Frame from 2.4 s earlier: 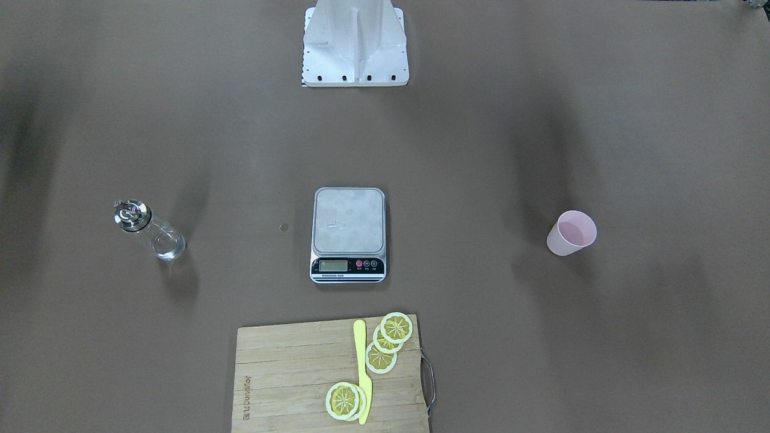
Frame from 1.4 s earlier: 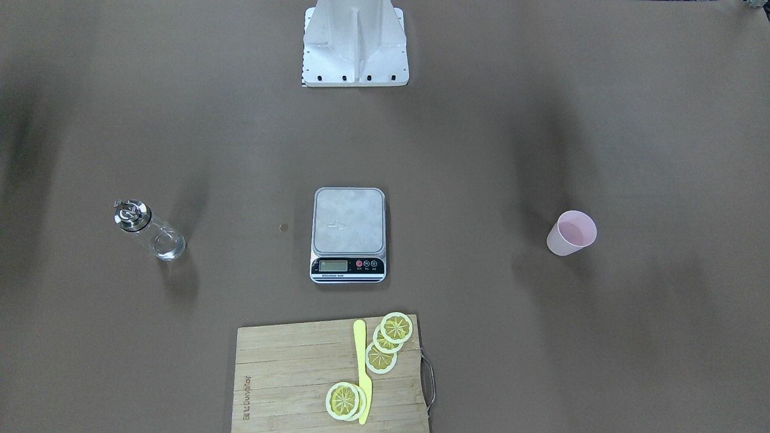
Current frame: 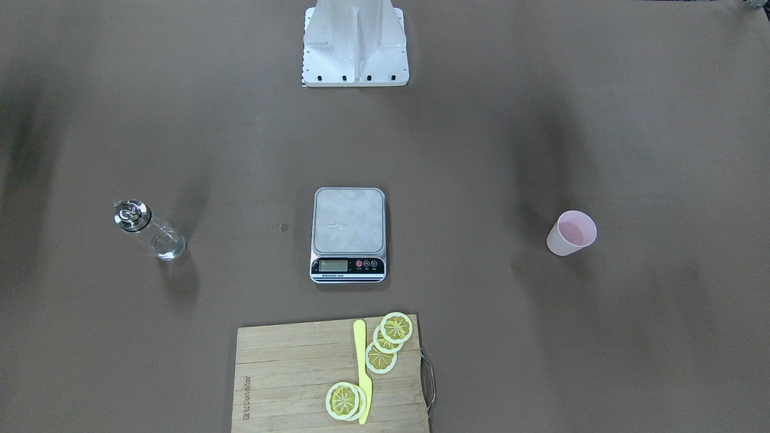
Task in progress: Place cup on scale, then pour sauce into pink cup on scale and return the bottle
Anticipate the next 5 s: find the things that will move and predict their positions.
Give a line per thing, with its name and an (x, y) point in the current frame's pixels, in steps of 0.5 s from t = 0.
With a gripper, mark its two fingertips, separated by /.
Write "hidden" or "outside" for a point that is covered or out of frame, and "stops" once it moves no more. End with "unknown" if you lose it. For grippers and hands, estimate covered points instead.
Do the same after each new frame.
robot's left gripper: outside outside outside outside outside (767, 176)/(729, 186) (678, 201)/(640, 213) (629, 210)/(592, 222) (613, 215)/(579, 225) (603, 220)/(577, 227) (597, 225)/(579, 230)

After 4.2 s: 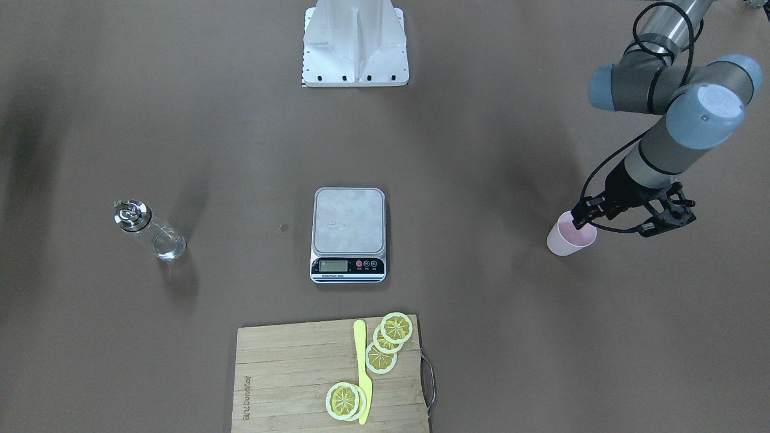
pink plastic cup: (571, 233) (571, 233) (571, 233) (560, 225) (542, 218) (468, 211) (394, 203) (380, 205) (365, 207) (351, 208) (348, 209)
robot's left gripper: (608, 216)/(576, 225) (601, 223)/(578, 229) (591, 227)/(582, 229) (587, 219)/(586, 219) (560, 210)/(559, 210) (481, 193)/(480, 194) (409, 192)/(408, 192) (375, 197)/(374, 197) (370, 194)/(369, 194) (367, 195)/(367, 196) (364, 197)/(363, 198)

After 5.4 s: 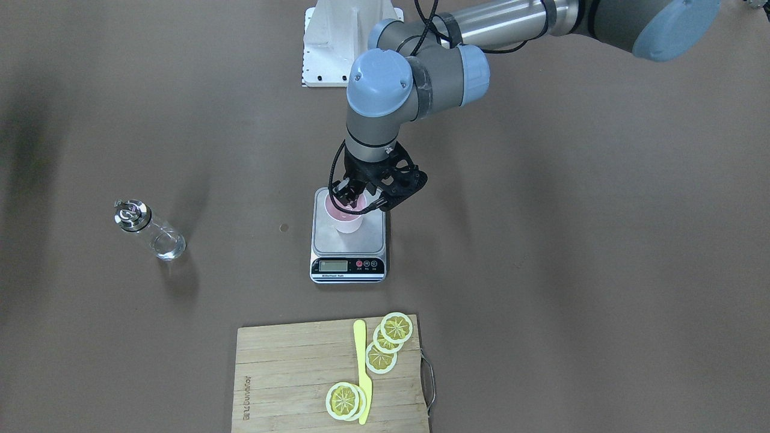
robot's left gripper: (370, 194)/(354, 204) (382, 182)/(346, 205) (420, 176)/(378, 194) (492, 192)/(444, 205) (588, 215)/(542, 232) (607, 218)/(560, 233) (607, 217)/(559, 231) stops
robot's right gripper: outside outside outside outside (7, 195)/outside (53, 184)/outside (93, 145)/(39, 156) (110, 146)/(60, 159) (138, 158)/(89, 173) (150, 175)/(102, 192) (160, 191)/(113, 209)

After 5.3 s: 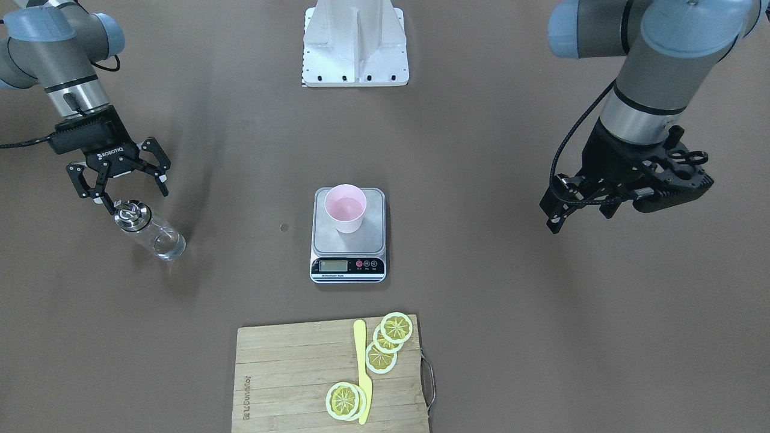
robot's right gripper: (165, 196)/(117, 213) (173, 215)/(127, 233) (176, 220)/(130, 238) (187, 219)/(143, 237) (187, 221)/(145, 238) (184, 225)/(151, 238) (187, 225)/(152, 238) (187, 224)/(152, 238) (186, 224)/(150, 239) (185, 225)/(148, 240) (191, 231)/(154, 245)

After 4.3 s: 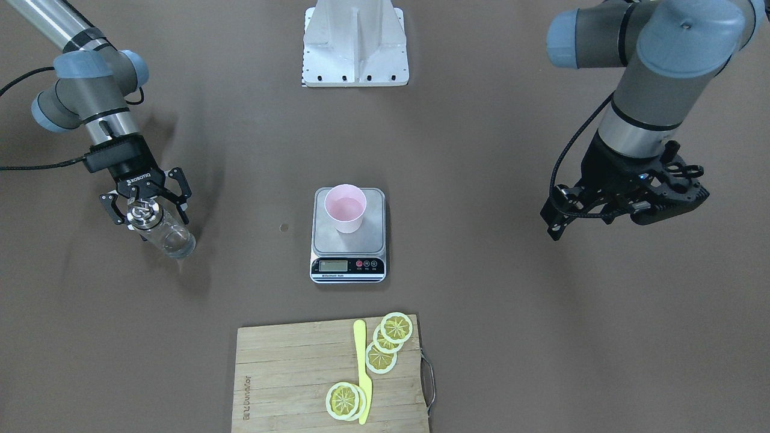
clear glass bottle with metal spout: (162, 230) (164, 230) (165, 231) (156, 232) (146, 233) (162, 223) (193, 207) (224, 191) (210, 195) (202, 200) (218, 203)
robot's right gripper: (185, 225)/(148, 240) (189, 228)/(152, 243) (191, 233)/(154, 247) (183, 237)/(150, 249) (170, 243)/(133, 255) (165, 236)/(123, 242) (193, 227)/(151, 232) (243, 205)/(204, 213) (214, 211)/(177, 214) (203, 212)/(170, 211) (214, 213)/(188, 210)

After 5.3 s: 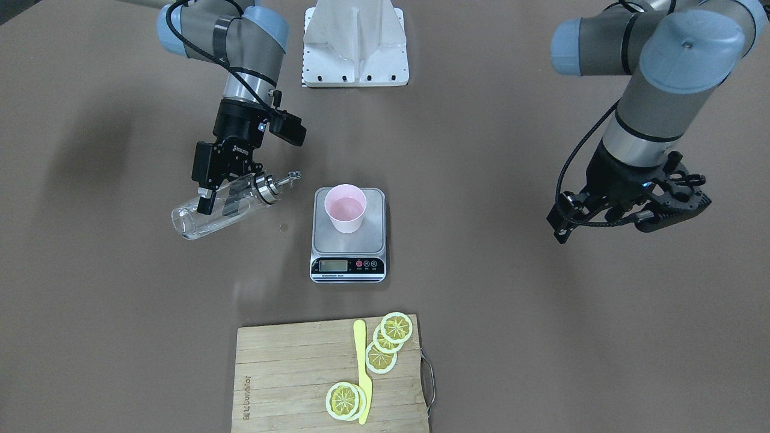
clear glass bottle with metal spout: (227, 206) (235, 211) (242, 216) (247, 215) (252, 214) (256, 213) (257, 212) (258, 210) (256, 210) (236, 215) (216, 221)
robot's right gripper: (227, 219)/(203, 216) (232, 231)/(213, 227) (236, 231)/(222, 225) (242, 230)/(232, 222) (247, 229)/(240, 220) (244, 228)/(242, 219) (243, 228)/(243, 218) (244, 227)/(243, 217) (250, 226)/(241, 216) (253, 224)/(234, 215) (230, 234)/(202, 228)

